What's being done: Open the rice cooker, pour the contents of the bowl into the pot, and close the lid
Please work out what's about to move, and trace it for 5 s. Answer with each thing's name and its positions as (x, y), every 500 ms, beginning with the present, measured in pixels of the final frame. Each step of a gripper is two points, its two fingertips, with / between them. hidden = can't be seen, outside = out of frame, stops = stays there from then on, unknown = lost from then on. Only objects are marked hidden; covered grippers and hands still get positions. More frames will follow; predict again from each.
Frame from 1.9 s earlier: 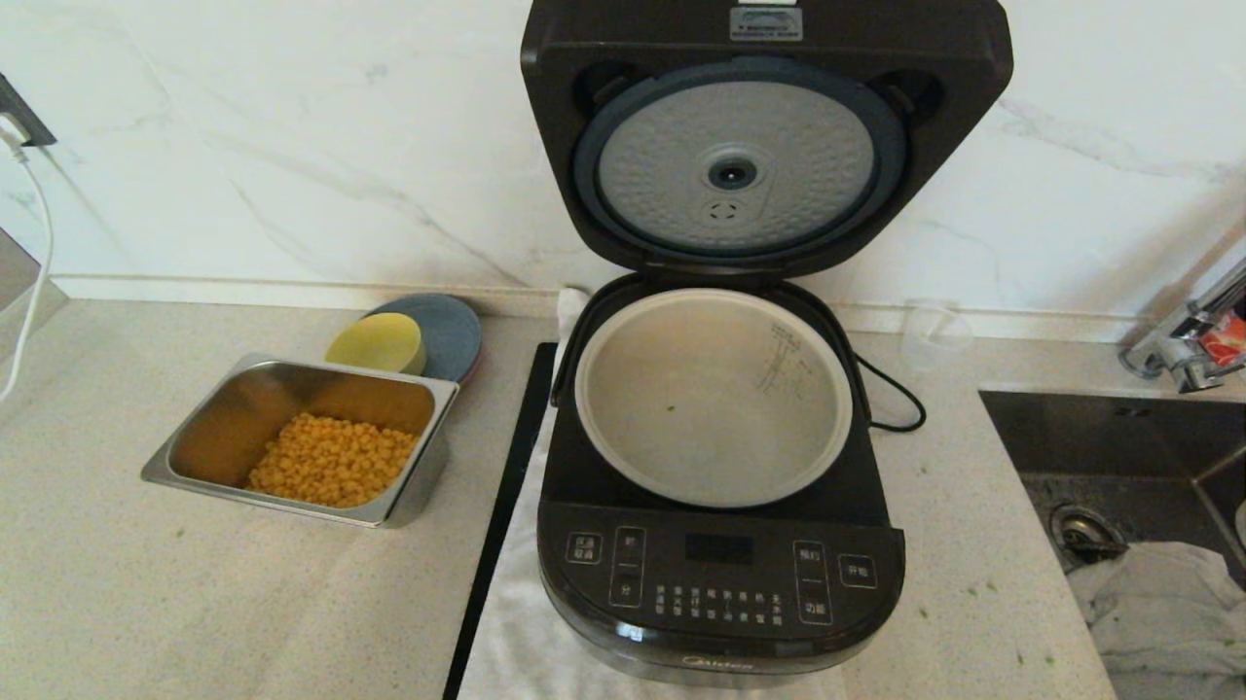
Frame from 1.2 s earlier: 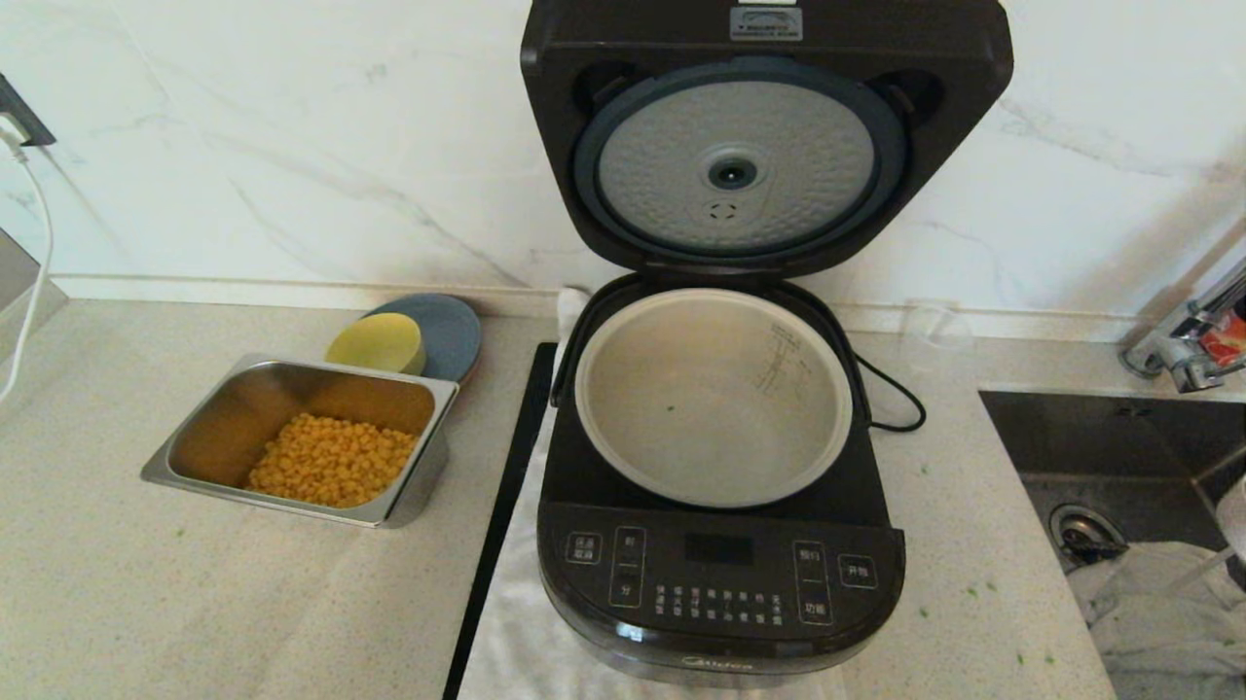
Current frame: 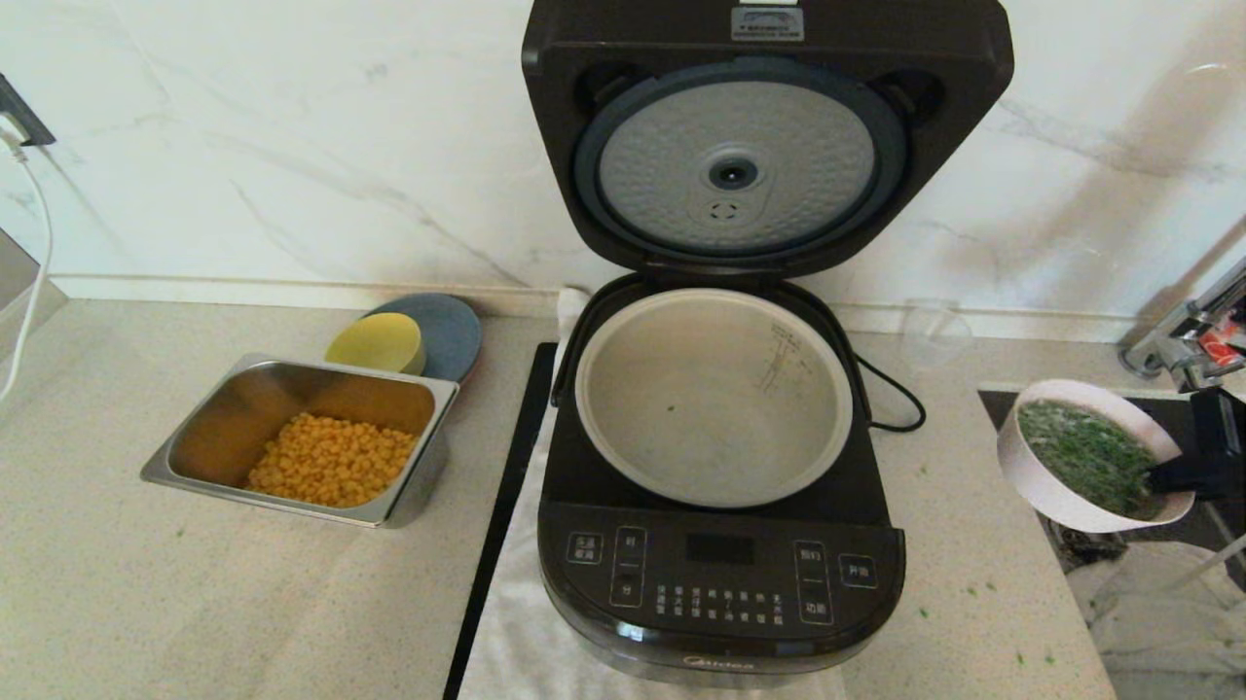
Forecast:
pink bowl: (1094, 457) (1059, 422) (1021, 390) (968, 386) (905, 377) (830, 377) (776, 377) (746, 373) (715, 369) (713, 352) (730, 326)
black robot gripper: (1145, 478)/(1158, 504) (1108, 444)/(1126, 467) (1067, 410)/(1084, 435) (1012, 405)/(1030, 427) (954, 390)/(972, 410) (878, 387)/(897, 404) (821, 385)/(841, 400) (788, 378)/(807, 392) (755, 370)/(773, 384) (747, 357)/(763, 372) (755, 339)/(770, 358)

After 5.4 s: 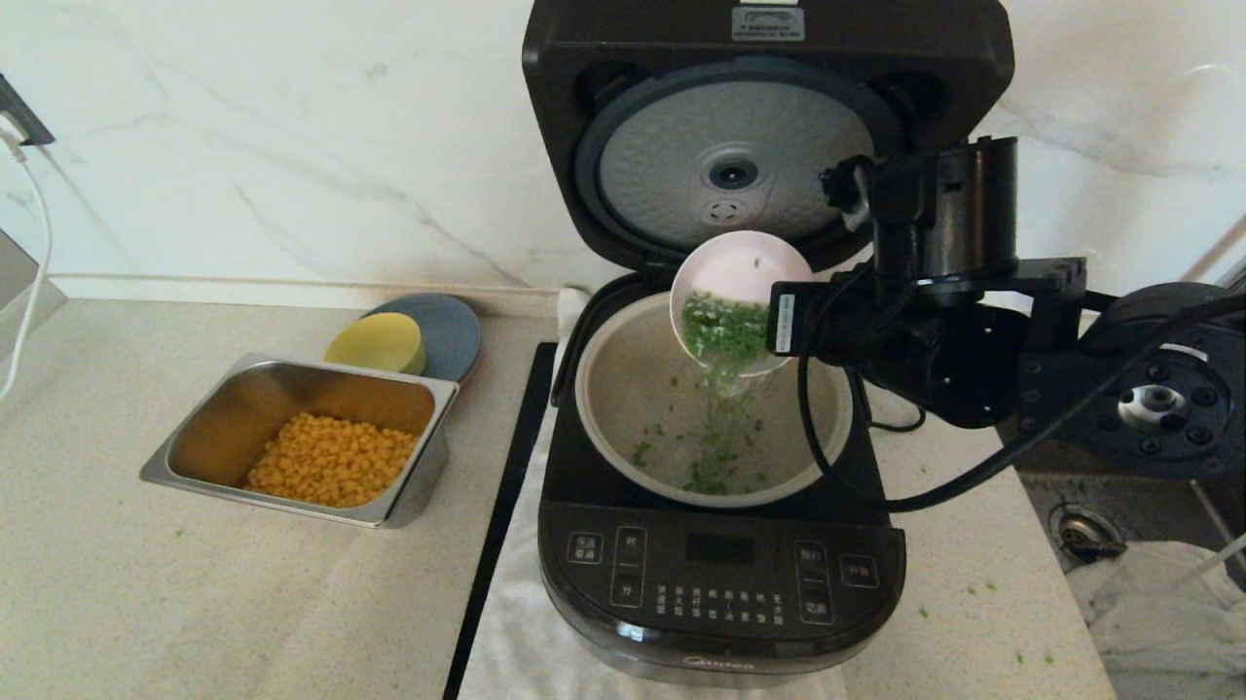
pink bowl: (744, 305) (738, 285) (733, 266) (728, 258) (731, 275) (786, 302) (925, 318) (1102, 354) (1204, 403) hidden hidden
black robot gripper: (761, 325)/(775, 346) (753, 313)/(765, 334) (746, 304)/(758, 324) (743, 301)/(755, 322) (746, 311)/(758, 334) (808, 328)/(824, 350) (958, 345)/(978, 367) (1135, 392)/(1157, 415) outside outside outside

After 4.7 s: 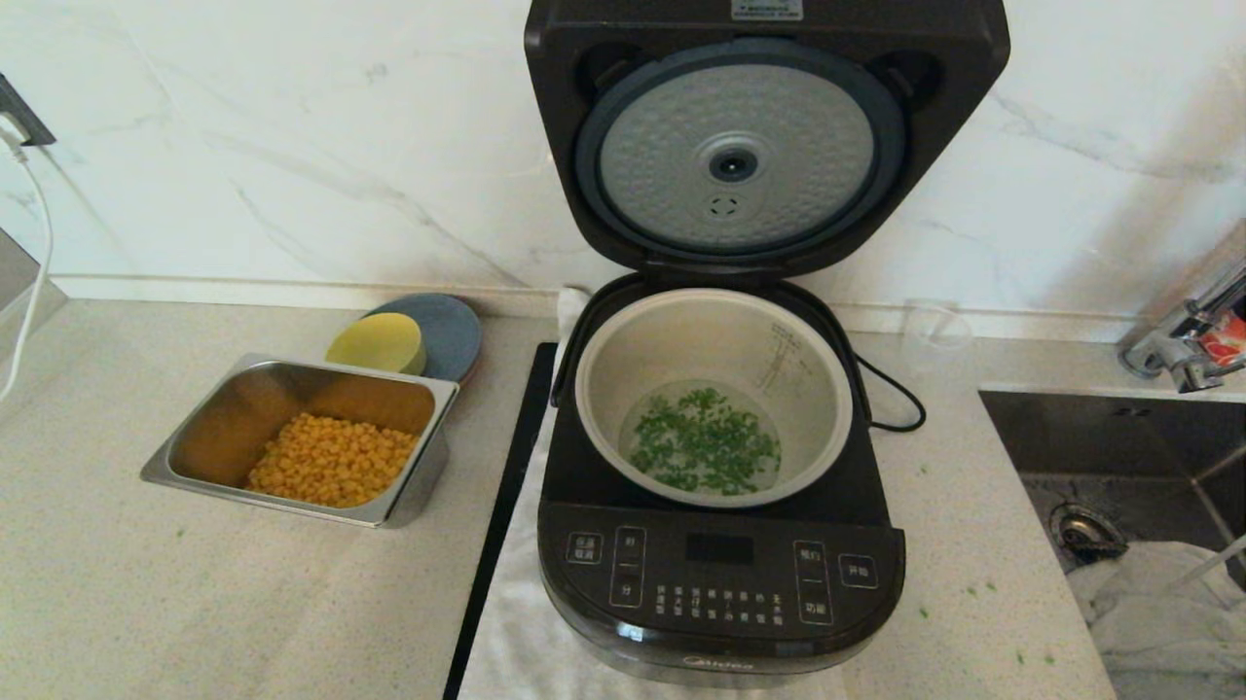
pink bowl: hidden hidden hidden hidden hidden (1244, 521) (1244, 513) (1176, 473) (1077, 422) (978, 371) (849, 349)
black robot gripper: outside outside outside outside outside outside outside (1209, 507)/(1223, 527) (1114, 449)/(1131, 471) (1015, 398)/(1034, 419) (889, 370)/(908, 390)

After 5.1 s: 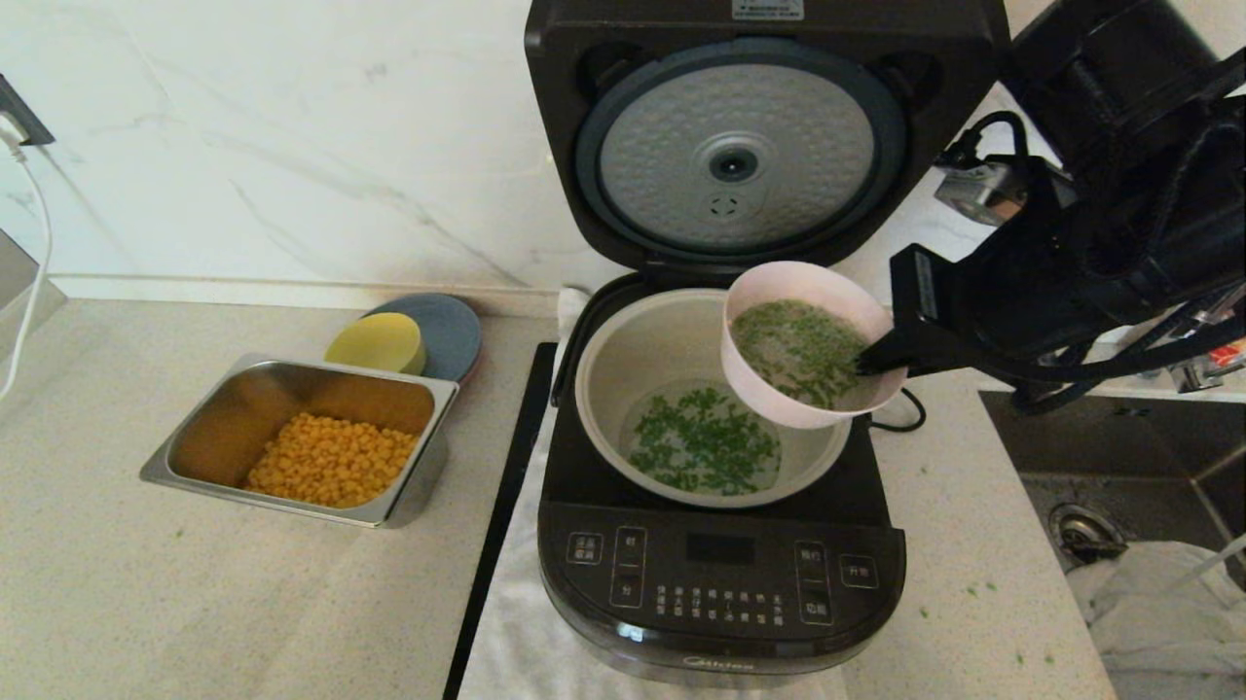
pink bowl: (814, 344) (749, 331) (721, 317) (718, 317) (715, 314) (717, 293) (721, 269) (724, 262) (729, 273) (769, 253) (943, 280)
black robot gripper: (855, 364)/(874, 383) (788, 353)/(807, 368) (756, 329)/(774, 345) (744, 325)/(762, 340) (730, 325)/(746, 342) (729, 316)/(743, 335) (730, 305)/(742, 326) (732, 305)/(744, 327) (737, 318)/(748, 339) (781, 287)/(795, 312) (977, 301)/(998, 325)

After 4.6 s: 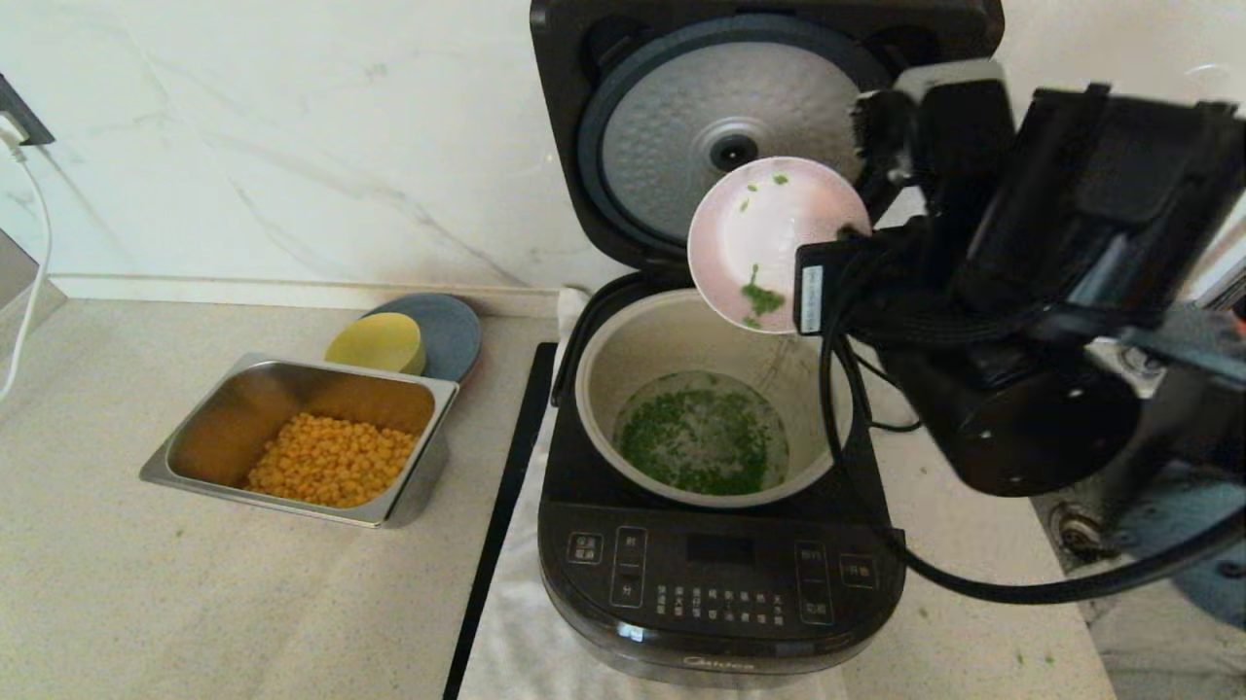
pink bowl: (781, 245) (983, 289) hidden hidden hidden hidden hidden hidden hidden hidden (1233, 506)
black robot gripper: (794, 276)/(810, 301) (1023, 307)/(1046, 331) outside outside outside outside outside outside outside outside outside

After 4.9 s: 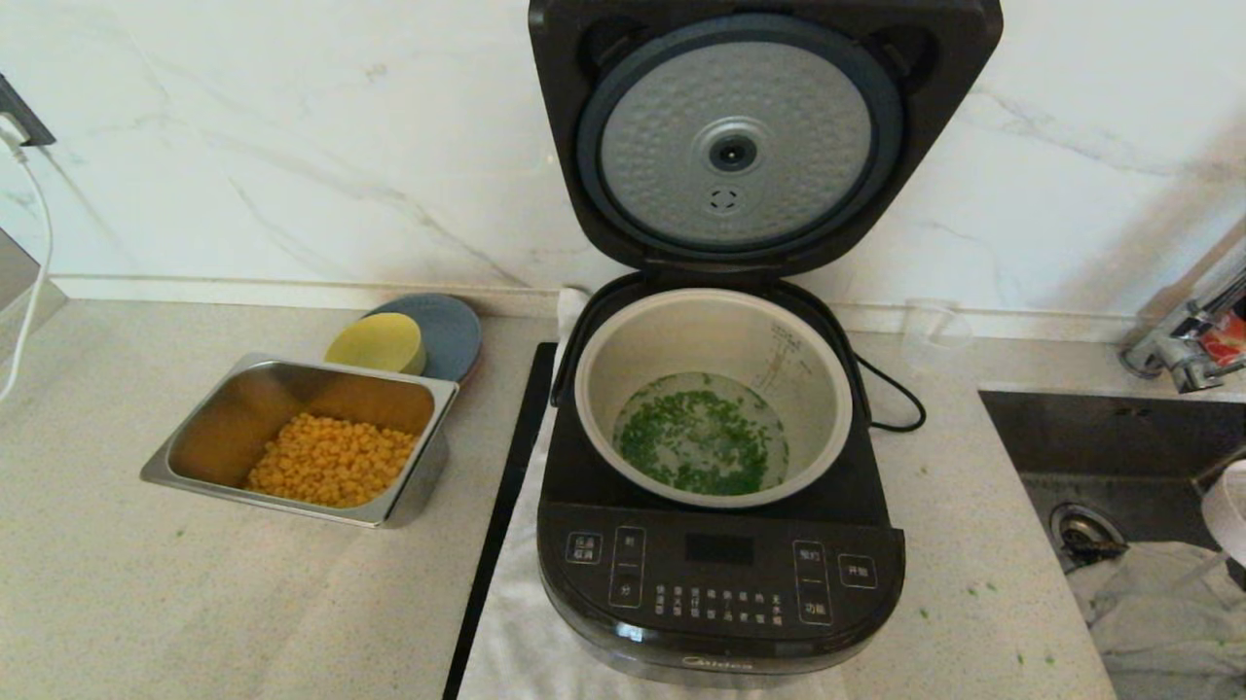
pink bowl: (1244, 513) (1159, 462) (1076, 410) (1000, 358) (864, 348) (761, 346) (720, 340) (710, 329) (712, 312) (710, 291) (716, 253)
black robot gripper: outside outside (1110, 442)/(1128, 464) (1037, 384)/(1056, 406) (899, 369)/(919, 388) (799, 365)/(818, 383) (758, 353)/(776, 368) (739, 337)/(756, 352) (726, 325)/(744, 341) (715, 312)/(731, 331) (718, 286)/(732, 306)

